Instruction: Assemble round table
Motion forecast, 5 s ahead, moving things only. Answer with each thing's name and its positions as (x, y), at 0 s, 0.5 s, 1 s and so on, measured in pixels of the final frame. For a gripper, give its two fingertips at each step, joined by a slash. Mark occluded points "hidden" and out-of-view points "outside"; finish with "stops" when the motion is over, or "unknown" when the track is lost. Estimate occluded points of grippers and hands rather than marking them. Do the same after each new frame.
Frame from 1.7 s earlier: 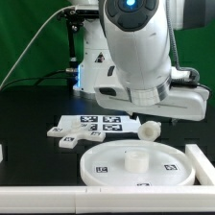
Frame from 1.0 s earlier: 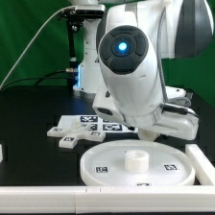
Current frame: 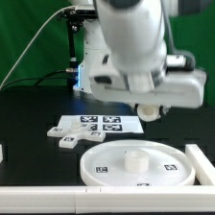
white cylindrical table leg: (148, 111) (148, 108) (150, 109) (144, 114) (136, 119) (138, 126) (140, 133) (142, 134) (143, 135) (143, 135) (140, 135)
gripper: (140, 111)/(160, 112) (143, 106)/(165, 106) (143, 103)/(167, 102) (129, 106)/(154, 105) (124, 108)/(148, 108) (128, 118)/(153, 118) (128, 126)/(152, 126) (128, 127)/(152, 127) (125, 122)/(163, 119) (122, 127)/(160, 124) (128, 127)/(153, 126)

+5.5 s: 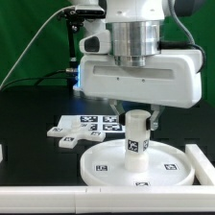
gripper: (126, 124)/(148, 128) (132, 122)/(144, 128) (124, 123)/(153, 129) (121, 126)/(159, 126) (124, 130)/(159, 125) (127, 130)/(151, 129) (125, 128)/(144, 130) (135, 126)/(143, 131) (120, 128)/(150, 131) (118, 130)/(155, 130) (121, 132)/(157, 128)

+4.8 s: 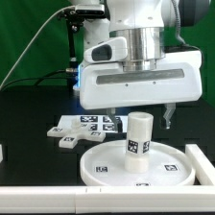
gripper: (121, 131)/(159, 128) (128, 128)/(158, 122) (131, 128)/(152, 125) (125, 127)/(149, 128) (126, 125)/(141, 130) (119, 125)/(152, 129) (118, 126)/(157, 126) (125, 129)/(153, 125) (127, 127)/(151, 127) (129, 126)/(147, 131) (128, 125)/(147, 131)

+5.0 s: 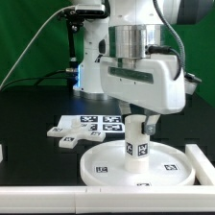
white cylindrical table leg: (137, 139) (137, 139) (139, 139) (138, 139) (139, 137) (138, 134) (135, 135) (136, 135) (136, 135) (136, 135) (137, 137)
white round tabletop: (138, 167) (138, 167) (138, 167) (138, 167) (137, 166) (136, 162) (136, 162) (136, 162) (136, 162) (136, 162) (137, 164)
gripper: (128, 125)/(147, 131) (126, 124)/(162, 127) (130, 124)/(164, 122) (130, 126)/(158, 123) (140, 128)/(158, 126) (148, 127)/(150, 127) (140, 109)/(140, 109) (121, 115)/(148, 114) (117, 125)/(152, 123) (124, 124)/(147, 125) (128, 126)/(150, 130)

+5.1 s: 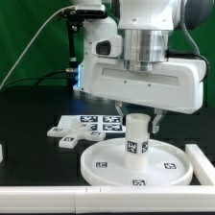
white cylindrical table leg: (137, 137) (135, 138) (134, 139) (134, 140) (134, 140) (133, 140) (133, 140) (133, 140) (135, 140) (137, 140) (138, 140)
gripper: (129, 126)/(150, 131) (132, 127)/(143, 132) (137, 127)/(139, 131) (131, 125)/(155, 130) (118, 127)/(153, 129) (112, 130)/(150, 129) (119, 129)/(142, 130) (126, 128)/(141, 132) (136, 127)/(140, 133) (142, 127)/(136, 134) (147, 129)/(132, 134)

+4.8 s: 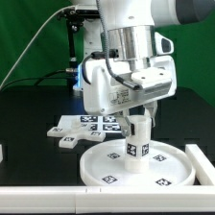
gripper: (146, 128)/(132, 134) (148, 129)/(131, 133) (152, 126)/(128, 132) (151, 110)/(133, 116) (136, 101)/(125, 107) (121, 99)/(124, 103) (98, 104)/(121, 107) (85, 108)/(116, 108) (70, 112)/(104, 112) (62, 114)/(96, 112) (58, 115)/(90, 112)

